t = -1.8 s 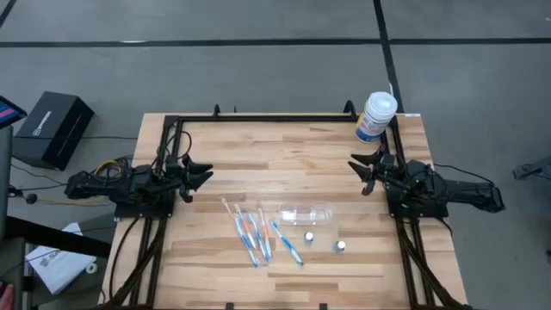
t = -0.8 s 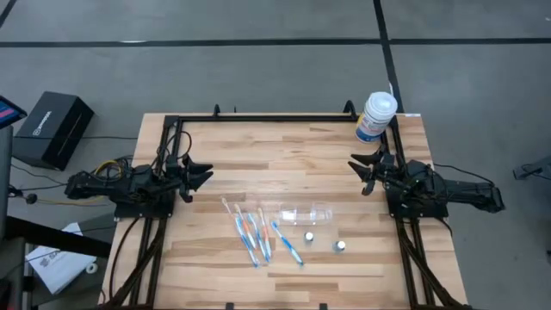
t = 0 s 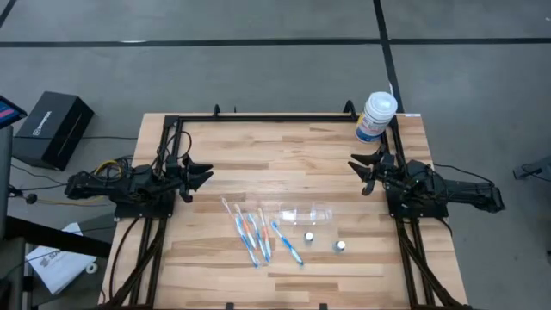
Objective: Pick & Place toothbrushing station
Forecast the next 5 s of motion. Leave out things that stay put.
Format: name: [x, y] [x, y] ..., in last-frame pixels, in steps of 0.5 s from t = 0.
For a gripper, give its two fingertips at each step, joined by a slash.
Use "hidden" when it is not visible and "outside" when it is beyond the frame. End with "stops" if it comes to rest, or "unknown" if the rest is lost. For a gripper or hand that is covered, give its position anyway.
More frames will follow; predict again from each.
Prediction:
robot's left gripper: [213, 167]/[214, 173] [213, 166]/[213, 172] [213, 166]/[214, 172] [216, 165]/[217, 170] [202, 158]/[199, 164] [202, 155]/[198, 161] [208, 140]/[207, 144] [205, 129]/[202, 136] [268, 149]/[268, 156] [273, 169]/[274, 177] [279, 196]/[279, 205]
robot's right gripper: [348, 161]/[351, 156] [348, 161]/[351, 156] [348, 161]/[351, 156] [350, 159]/[352, 153] [371, 145]/[371, 140] [385, 139]/[382, 136] [395, 129]/[392, 126] [399, 123]/[396, 119] [358, 117]/[360, 110] [361, 158]/[362, 151] [358, 210]/[361, 204]

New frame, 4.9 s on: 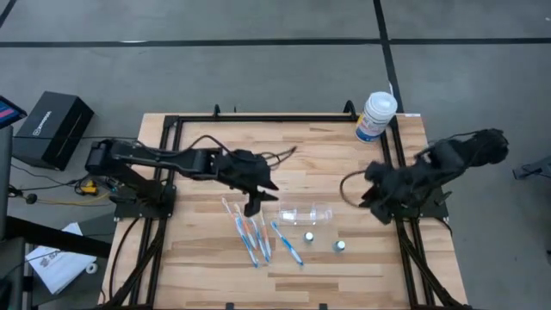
robot's left gripper: [279, 191]/[278, 200] [287, 205]/[285, 213] [301, 205]/[300, 213] [309, 215]/[309, 222] [311, 223]/[312, 231] [310, 233]/[311, 241] stops
robot's right gripper: [360, 206]/[362, 199] [353, 210]/[356, 204] [360, 163]/[364, 159] [389, 138]/[390, 133] [399, 133]/[399, 127] stops

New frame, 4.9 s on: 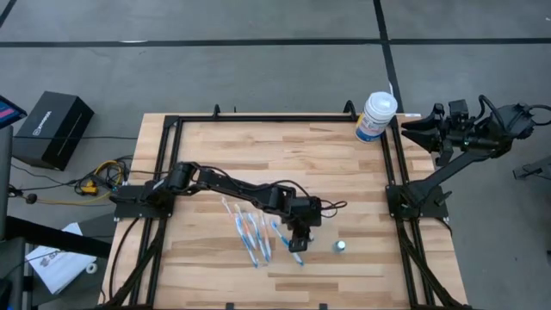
robot's left gripper: [310, 234]/[310, 241] [311, 236]/[311, 238] [317, 236]/[317, 241] [330, 208]/[331, 218] [317, 158]/[318, 167] [302, 153]/[302, 163] [299, 153]/[299, 162] [300, 166]/[300, 175] stops
robot's right gripper: [400, 132]/[400, 126] [400, 132]/[400, 126] [400, 133]/[400, 126] [385, 151]/[386, 144] [369, 210]/[371, 203] [341, 239]/[345, 233] [340, 247]/[345, 240] [342, 251]/[349, 241] [337, 243]/[344, 233] [341, 247]/[348, 237] [339, 250]/[345, 240]

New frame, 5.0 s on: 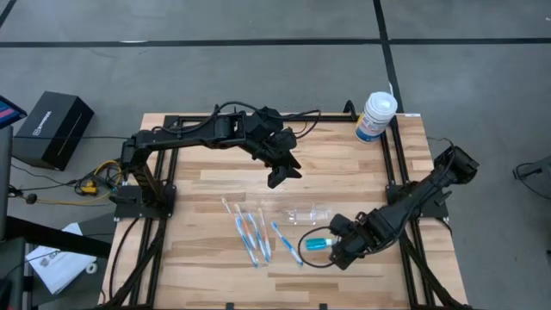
small blue mouthwash bottle: hidden hidden hidden hidden hidden hidden hidden hidden hidden [332, 232] [323, 213]
robot's left gripper: [300, 169]/[301, 177] [300, 169]/[300, 177] [300, 169]/[300, 177] [300, 170]/[300, 178] [299, 170]/[300, 178] [299, 169]/[299, 177] [299, 167]/[299, 175] [299, 167]/[299, 175] [299, 167]/[299, 175] [299, 163]/[299, 171] [285, 125]/[287, 132]
robot's right gripper: [339, 250]/[345, 240] [337, 249]/[344, 240] [337, 249]/[343, 240] [337, 249]/[344, 240] [344, 254]/[350, 245] [338, 253]/[344, 243] [339, 250]/[343, 243] [339, 248]/[342, 243] [337, 243]/[340, 240] [339, 235]/[341, 231] [331, 209]/[334, 205]

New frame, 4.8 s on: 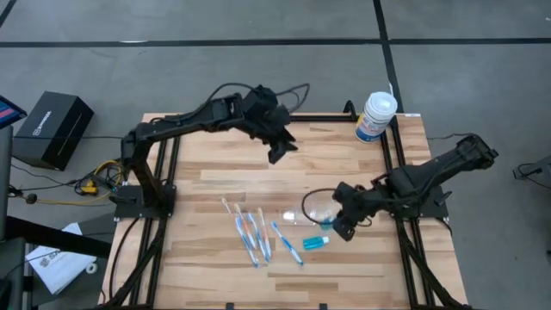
small blue mouthwash bottle: [328, 221] [314, 200] hidden hidden hidden hidden hidden hidden hidden hidden hidden
clear plastic organizer: [305, 214] [305, 214] [305, 214] [303, 214] [300, 214] [297, 213] [295, 212] stops
robot's left gripper: [294, 140]/[296, 148] [268, 102]/[271, 107] [259, 113]/[263, 118] [260, 115]/[263, 119] [261, 115]/[264, 119] stops
robot's right gripper: [333, 222]/[335, 218] [318, 199]/[320, 195] [306, 198]/[308, 193] [301, 200]/[303, 196] [304, 204]/[306, 199] [296, 208]/[297, 204] [291, 201]/[293, 197] [292, 203]/[294, 199] stops

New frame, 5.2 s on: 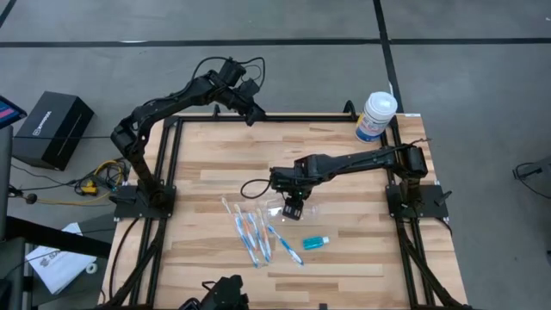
robot's left gripper: [265, 114]/[268, 118] [268, 114]/[270, 118] [266, 89]/[267, 96] [276, 176]/[278, 187] [313, 236]/[315, 247] [309, 237]/[312, 248] [313, 242]/[315, 253] [314, 233]/[316, 243] stops
robot's right gripper: [291, 206]/[294, 198] [287, 198]/[290, 189] [297, 165]/[302, 156] [356, 134]/[361, 125] [375, 140]/[378, 129] [377, 149]/[378, 137] stops

